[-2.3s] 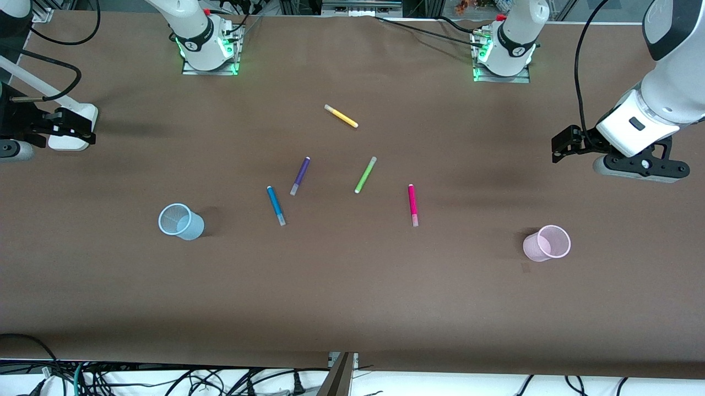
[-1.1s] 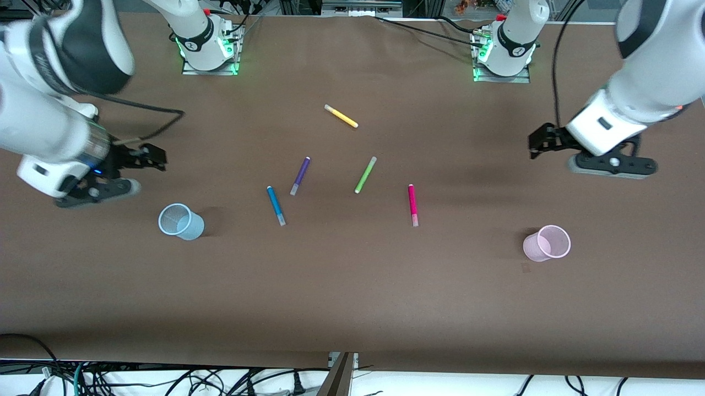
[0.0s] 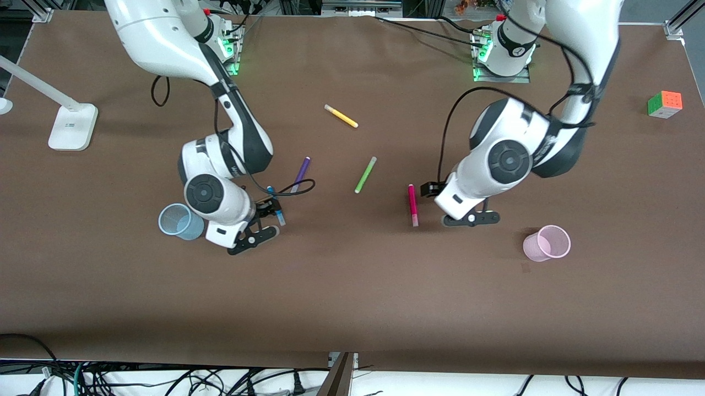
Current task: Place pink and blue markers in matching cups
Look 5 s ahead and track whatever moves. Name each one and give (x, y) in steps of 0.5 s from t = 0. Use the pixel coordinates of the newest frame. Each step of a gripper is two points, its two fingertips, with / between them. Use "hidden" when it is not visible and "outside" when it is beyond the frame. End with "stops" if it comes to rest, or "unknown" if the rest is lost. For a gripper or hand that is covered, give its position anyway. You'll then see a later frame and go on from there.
blue marker: (275, 206) (275, 206) (275, 206) hidden hidden hidden hidden (195, 226) (183, 222) stops
pink marker: (413, 205) (413, 205) (413, 205) hidden hidden hidden (419, 207) (458, 214) (516, 226) (549, 243) (556, 247)
robot's left gripper: (427, 194)/(459, 192) (413, 207)/(443, 205) (403, 209)/(431, 206) (395, 211)/(421, 208) (398, 211)/(417, 210) (406, 208)/(413, 208) (410, 210)/(415, 210) (447, 217)/(453, 215) (518, 227)/(523, 228) (545, 248)/(551, 253) (549, 246)/(553, 252)
robot's right gripper: (244, 227)/(272, 214) (258, 231)/(284, 218) (263, 231)/(286, 220) (275, 226)/(280, 224) (260, 244)/(265, 240) (233, 236)/(237, 231) (215, 236)/(218, 230) (205, 231)/(206, 225) (187, 226)/(188, 220) (194, 220)/(194, 214) (187, 221)/(188, 206)

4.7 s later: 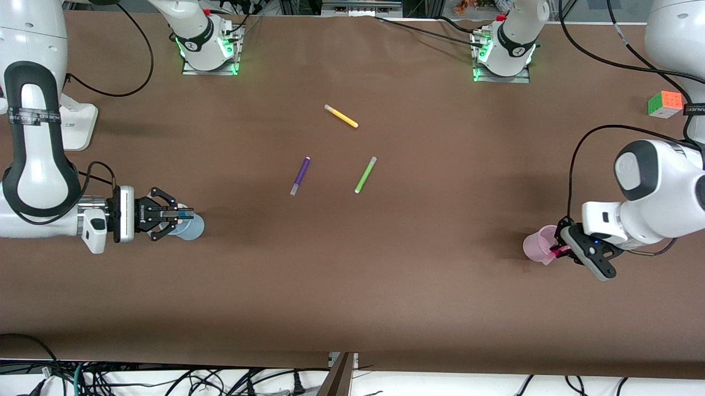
robot's left gripper: (553, 249)/(557, 255) (542, 245)/(545, 251) (545, 244)/(548, 250) (545, 244)/(548, 251) (545, 236)/(557, 262) (563, 222)/(586, 252) (570, 186)/(609, 204) (562, 171)/(605, 180) (549, 164)/(592, 172) (543, 161)/(586, 170) (537, 155)/(583, 162)
robot's right gripper: (192, 216)/(192, 210) (175, 232)/(180, 205) (144, 235)/(164, 214) (124, 207)/(160, 198) (92, 175)/(133, 170) (44, 130)/(88, 129) (54, 129)/(97, 127) stops

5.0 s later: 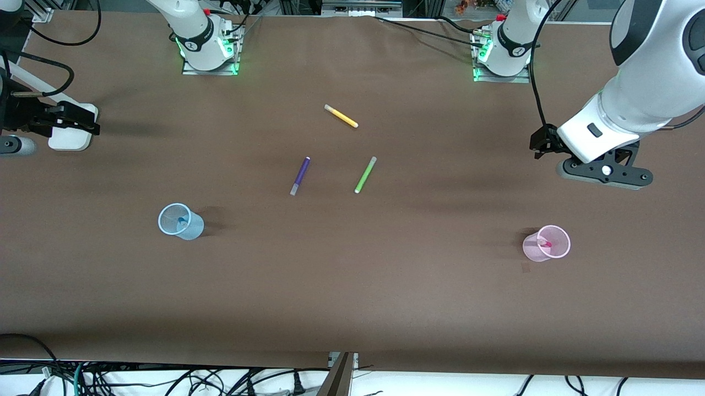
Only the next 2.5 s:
robot's left gripper: (538, 154)/(584, 162) (551, 155)/(597, 160) (564, 149)/(608, 153) (564, 148)/(608, 152) (573, 142)/(619, 146) (572, 144)/(618, 148)

